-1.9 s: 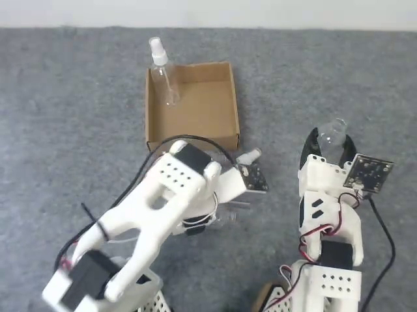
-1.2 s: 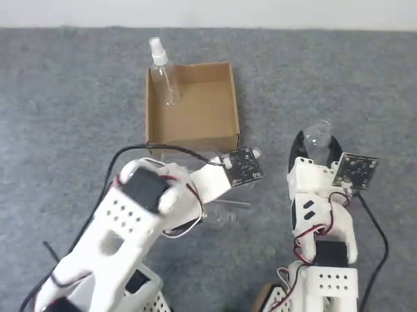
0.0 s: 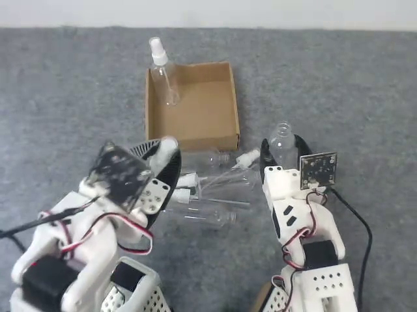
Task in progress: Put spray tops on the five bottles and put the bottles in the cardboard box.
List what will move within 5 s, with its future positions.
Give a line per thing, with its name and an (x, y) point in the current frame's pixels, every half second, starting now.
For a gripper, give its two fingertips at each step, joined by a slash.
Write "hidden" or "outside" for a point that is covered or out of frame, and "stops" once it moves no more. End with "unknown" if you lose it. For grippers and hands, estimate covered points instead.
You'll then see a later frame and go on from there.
clear plastic bottle: (283, 148) (277, 150) (262, 154) (248, 160) (233, 166) (224, 169) (220, 170) stops
white spray top with tube: (164, 151) (156, 143) (156, 137) (152, 125) (150, 122) (152, 121) (164, 118) (181, 124) (179, 125) (176, 126) (180, 128)
left gripper: (161, 139)/(179, 148) (148, 128)/(172, 136) (142, 119)/(167, 126) (128, 112)/(158, 115) (123, 109)/(155, 112) (125, 108)/(157, 111) (139, 104)/(169, 108) (159, 109)/(187, 114) (152, 112)/(183, 116) (148, 113)/(179, 116) (158, 115)/(186, 118)
right gripper: (265, 138)/(296, 135) (258, 142)/(289, 136) (243, 149)/(273, 139) (228, 155)/(257, 143) (213, 162)/(241, 145) (204, 164)/(230, 144) (199, 166)/(226, 144) stops

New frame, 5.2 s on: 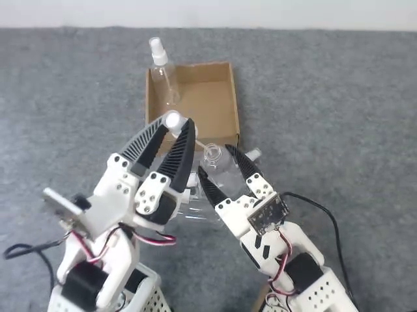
clear plastic bottle: (220, 170) (220, 170) (224, 168) (224, 168) (224, 168) (225, 170) (226, 172) (226, 172) (231, 171) (237, 169) (242, 166)
white spray top with tube: (184, 129) (195, 135) (207, 144) (214, 148) (212, 147) (214, 149) (218, 153) (218, 153) (223, 149) (228, 145) (233, 141)
left gripper: (165, 115)/(191, 118) (180, 122)/(204, 124) (193, 128)/(214, 133) (203, 133)/(224, 138) (200, 131)/(220, 136) (203, 134)/(223, 139) (209, 137)/(228, 144) (209, 137)/(228, 144) (207, 139)/(232, 149) (205, 142)/(235, 155) (197, 143)/(230, 156)
right gripper: (199, 166)/(226, 144) (199, 167)/(226, 145) (203, 166)/(230, 144) (203, 166)/(230, 144) (203, 166)/(230, 144) (204, 167)/(231, 145) (205, 168)/(232, 146) (205, 168)/(232, 146) (210, 164)/(237, 143) (215, 160)/(242, 140) (219, 155)/(248, 135)

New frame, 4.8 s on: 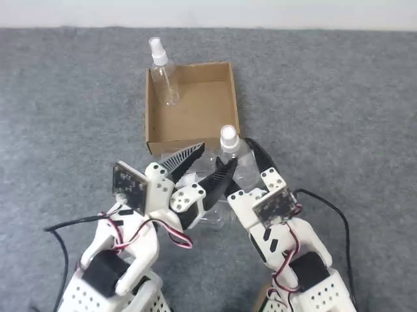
clear plastic bottle: (240, 168) (244, 162) (249, 157) (239, 149) (218, 139) (198, 129) (189, 120) (184, 110) (178, 101) (169, 94) (169, 94)
white spray top with tube: (231, 143) (237, 137) (244, 132) (238, 126) (223, 120) (208, 115) (198, 106) (191, 97) (183, 88) (170, 80) (168, 80)
left gripper: (204, 143)/(237, 158) (186, 143)/(220, 154) (168, 142)/(202, 149) (161, 142)/(194, 148) (162, 141)/(193, 148) (163, 141)/(192, 149) (140, 137)/(170, 139) (111, 133)/(142, 128) (83, 129)/(114, 116) (70, 130)/(101, 115) (64, 130)/(95, 113)
right gripper: (218, 157)/(246, 138) (221, 151)/(251, 131) (225, 144)/(257, 124) (215, 138)/(249, 118) (197, 131)/(232, 113) (178, 125)/(215, 108) (171, 117)/(206, 102) (166, 109)/(199, 95) (161, 100)/(192, 88) (154, 93)/(182, 82) (154, 94)/(182, 84)

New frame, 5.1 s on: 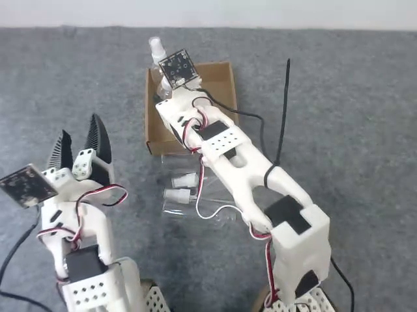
white spray top with tube: (168, 80) (166, 78) (164, 77) (165, 75) (166, 73) (167, 72) hidden (167, 73) stops
right gripper: (154, 95)/(182, 84) (153, 94)/(181, 85) (152, 94)/(181, 85) (153, 96)/(182, 86) (153, 101)/(185, 89) (154, 109)/(188, 93) (161, 109)/(194, 94) (176, 112)/(207, 97) (194, 129)/(225, 113) (203, 149)/(233, 133) (205, 154)/(239, 154)

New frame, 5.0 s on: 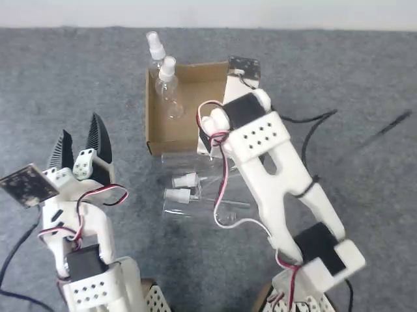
clear plastic bottle: (229, 184) (229, 184) (231, 190) (236, 192) (245, 191) (257, 187) (271, 182) (284, 177) stops
clear plastic bottle: (199, 213) (199, 213) (198, 231) (197, 235) (197, 230) stops
white spray top with tube: (190, 197) (190, 197) (188, 207) (187, 212) stops
right gripper: (205, 154)/(239, 154) (205, 164)/(239, 169) (206, 182)/(243, 185) (215, 187)/(252, 189) (230, 188)/(264, 189) (243, 184)/(277, 181) (255, 180)/(290, 176) (270, 176)/(309, 173) (272, 174)/(316, 174) (271, 170)/(307, 173) (271, 173)/(308, 173)

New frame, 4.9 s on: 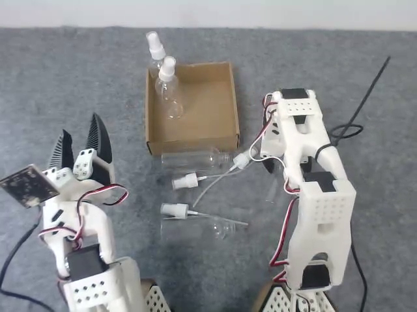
clear plastic bottle: (285, 175) (285, 175) (285, 175) (278, 175) (287, 169) (294, 175) (296, 185) (289, 180) (284, 173) hidden hidden
left gripper: (63, 129)/(94, 113) (63, 129)/(94, 113) (63, 129)/(94, 113) (63, 129)/(94, 113) (63, 129)/(94, 113) (63, 129)/(94, 113) (63, 129)/(94, 113) (63, 129)/(94, 113) (77, 127)/(109, 114) (112, 120)/(144, 117) (139, 114)/(172, 119)
right gripper: (271, 174)/(308, 174) (273, 169)/(309, 170) (274, 169)/(307, 170) (265, 168)/(296, 168) (268, 162)/(300, 157) (271, 170)/(303, 156) (274, 181)/(305, 163) (271, 183)/(299, 165) (276, 173)/(304, 158) (298, 153)/(329, 150) (315, 138)/(349, 143)

